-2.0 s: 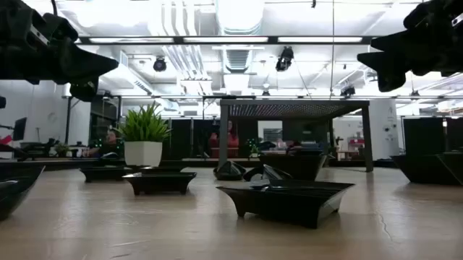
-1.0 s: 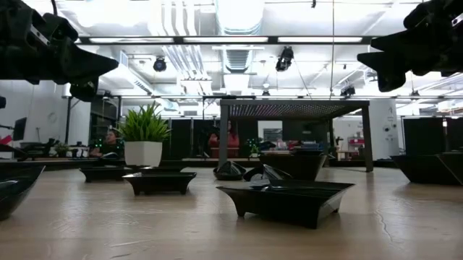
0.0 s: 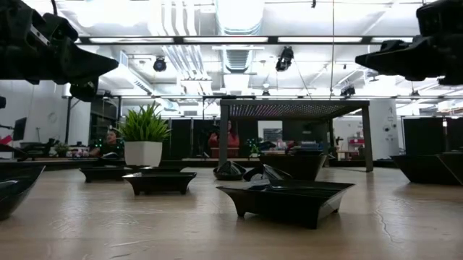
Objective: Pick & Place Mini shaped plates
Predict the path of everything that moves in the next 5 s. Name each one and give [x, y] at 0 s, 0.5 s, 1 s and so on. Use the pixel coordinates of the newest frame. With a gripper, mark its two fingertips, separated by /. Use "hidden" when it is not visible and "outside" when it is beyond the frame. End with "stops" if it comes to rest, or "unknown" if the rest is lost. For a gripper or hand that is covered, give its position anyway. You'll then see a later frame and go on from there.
black square mini bowl: [427, 170] [427, 170] [427, 170] [427, 170] [427, 170] [427, 170] [427, 170] [427, 170] [424, 153] [417, 115] [388, 55]
robot's right gripper: [366, 61]/[355, 60] [367, 34]/[357, 54] [355, 30]/[351, 50] outside/[389, 14] outside outside outside outside outside outside [403, 24]/[403, 24]

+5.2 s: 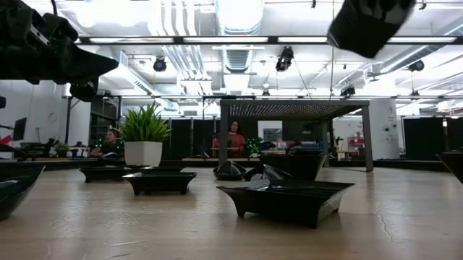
black square mini bowl: [370, 26] [335, 30] [330, 53] [326, 76] [322, 94] [322, 97] stops
robot's right gripper: [387, 6]/[387, 6] [346, 29]/[346, 29] [336, 56]/[336, 56] [333, 86]/[333, 86] [331, 94]/[331, 94] [330, 99]/[330, 99] [331, 99]/[329, 98] [334, 81]/[332, 79] [352, 44]/[350, 48] outside outside

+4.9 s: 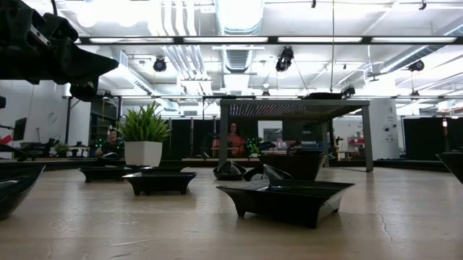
black square mini bowl: hidden hidden hidden hidden hidden hidden hidden [407, 19] [366, 15] [332, 22] [315, 56]
robot's right gripper: outside outside outside outside outside outside outside outside [368, 1]/[368, 1] [324, 11]/[324, 11] [301, 49]/[301, 49]

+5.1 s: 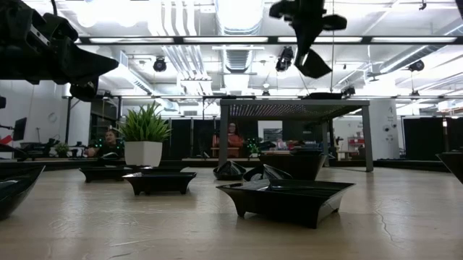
black square mini bowl: [313, 64] [316, 70] [320, 77] [328, 85] [326, 84] [325, 97] stops
robot's right gripper: [301, 56]/[301, 56] [305, 70]/[305, 70] [308, 70]/[308, 70] [317, 78]/[317, 78] [315, 76]/[316, 76] [306, 69]/[315, 70] [295, 57]/[301, 59] [283, 44]/[289, 48] [275, 30]/[281, 36] [279, 7]/[283, 16] [280, 7]/[283, 17]

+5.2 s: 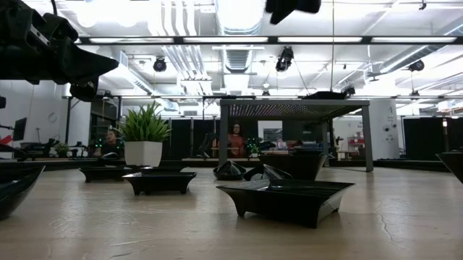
black square mini bowl: [292, 168] [292, 168] [292, 168] [292, 168] [292, 168] [292, 168] [292, 168] [292, 169] [289, 164] [281, 139] [273, 115]
robot's right gripper: [267, 15]/[271, 25] [289, 56]/[291, 62] [282, 74]/[285, 81] [291, 92]/[292, 98] [302, 108]/[302, 113] [295, 128]/[296, 132] [296, 145]/[298, 147] [295, 156]/[298, 157] [301, 165]/[302, 165] [298, 165]/[299, 166] [282, 112]/[282, 112]

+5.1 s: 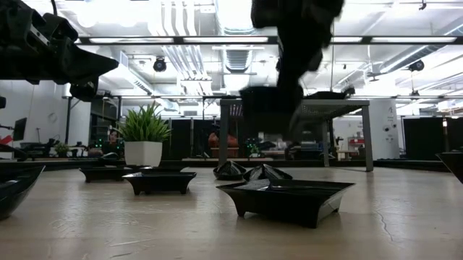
black square mini bowl: [271, 110] [290, 51] [302, 39] [313, 65] [322, 79] [321, 83] [322, 89] [323, 95] stops
robot's right gripper: [278, 92]/[278, 92] [282, 24]/[282, 25] [291, 28]/[291, 28] [304, 59]/[304, 59] [316, 76]/[316, 76] [311, 78]/[312, 78] [313, 80]/[313, 80] [307, 82]/[315, 81] [296, 71]/[304, 71] [297, 44]/[303, 48] outside

